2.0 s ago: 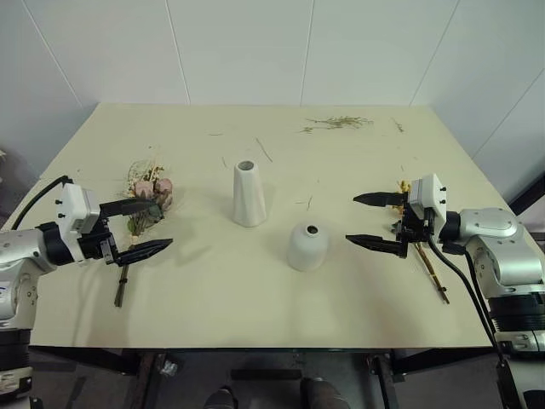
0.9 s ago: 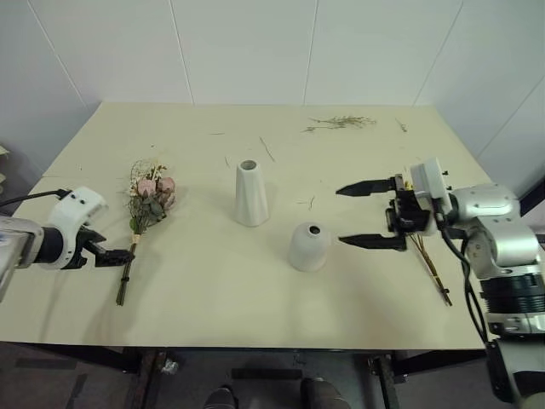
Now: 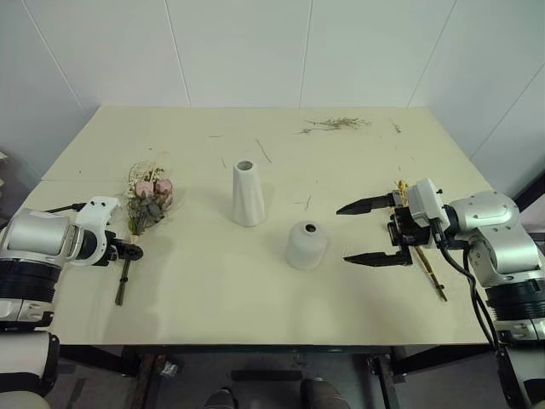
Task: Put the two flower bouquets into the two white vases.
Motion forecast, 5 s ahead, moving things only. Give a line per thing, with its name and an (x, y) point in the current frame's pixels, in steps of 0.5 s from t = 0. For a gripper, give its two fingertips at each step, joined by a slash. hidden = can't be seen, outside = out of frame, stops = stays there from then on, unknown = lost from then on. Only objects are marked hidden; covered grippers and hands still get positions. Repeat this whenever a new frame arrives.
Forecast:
pink rose bouquet: (144, 213) (150, 214) (97, 72) (143, 26) (206, 18) (211, 26) (212, 12) (218, 22) (213, 30) (215, 26) (223, 36)
left gripper: (124, 248)/(142, 254) (129, 251)/(133, 255) (135, 141)/(138, 143) (191, 100)/(195, 103) (243, 93)/(246, 96) (245, 96)/(249, 100) (251, 84)/(254, 88) (253, 95)/(257, 99) (248, 100)/(251, 103) (248, 97)/(251, 100) (251, 107)/(254, 110)
right gripper: (336, 212)/(343, 258) (334, 210)/(341, 256) (339, 205)/(343, 252) (342, 203)/(341, 250) (344, 203)/(339, 249) (344, 201)/(337, 247) stops

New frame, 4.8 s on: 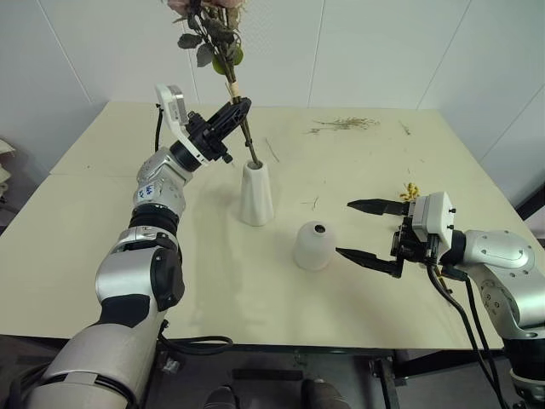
pink rose bouquet: (215, 27) (236, 48) (296, 70) (330, 84) (330, 86) (331, 85) (330, 85) (320, 76) (287, 66) (254, 55) (248, 56)
left gripper: (248, 98)/(251, 101) (255, 120)/(259, 123) (251, 124)/(266, 138) (245, 120)/(267, 141) (249, 127)/(268, 151) (261, 133)/(274, 158) (268, 138)/(277, 156) (276, 145)/(278, 150) (265, 137)/(268, 142) (255, 130)/(257, 134) (256, 130)/(259, 133)
right gripper: (347, 204)/(336, 249) (346, 204)/(334, 248) (346, 203)/(332, 246) (345, 202)/(331, 245) (343, 203)/(329, 246) stops

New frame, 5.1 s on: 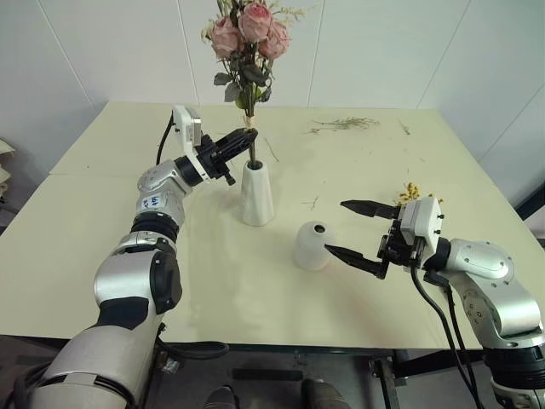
pink rose bouquet: (246, 55) (248, 66) (240, 81) (233, 96) (223, 108) stops
yellow dried flower bouquet: (415, 228) (415, 228) (415, 228) (415, 228) (415, 228) (415, 228) (416, 228) (377, 104) (366, 100) (363, 107) (370, 99)
left gripper: (255, 130)/(258, 133) (256, 138)/(259, 141) (236, 152)/(238, 168) (216, 165)/(218, 195) (198, 186)/(200, 225) (201, 198)/(204, 241) (203, 192)/(207, 234) (213, 177)/(216, 218) (217, 172)/(224, 210) (219, 170)/(227, 207) (219, 170)/(227, 207)
right gripper: (340, 204)/(324, 245) (359, 176)/(338, 218) (393, 188)/(370, 223) (427, 200)/(401, 227) (446, 224)/(422, 243) (421, 248)/(405, 256) (422, 250)/(418, 254) (358, 169)/(354, 172) (335, 167)/(332, 171) (327, 174)/(324, 177) (328, 167)/(325, 171)

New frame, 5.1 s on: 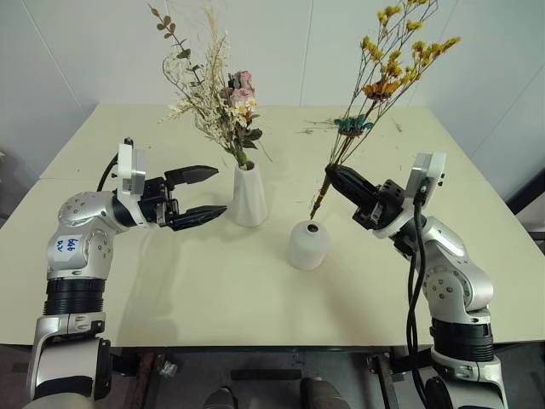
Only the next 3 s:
yellow dried flower bouquet: (372, 96) (363, 112) (358, 121) (353, 130) (321, 167) stops
left gripper: (219, 170)/(227, 207) (219, 171)/(227, 208) (219, 171)/(227, 208) (219, 171)/(227, 207) (219, 170)/(227, 207) (204, 181)/(212, 218) (185, 196)/(192, 233)
right gripper: (329, 165)/(325, 169) (327, 181)/(324, 184) (323, 186)/(320, 190) (319, 191)/(316, 195) (318, 202)/(302, 220) (355, 201)/(336, 233) (389, 204)/(376, 242)

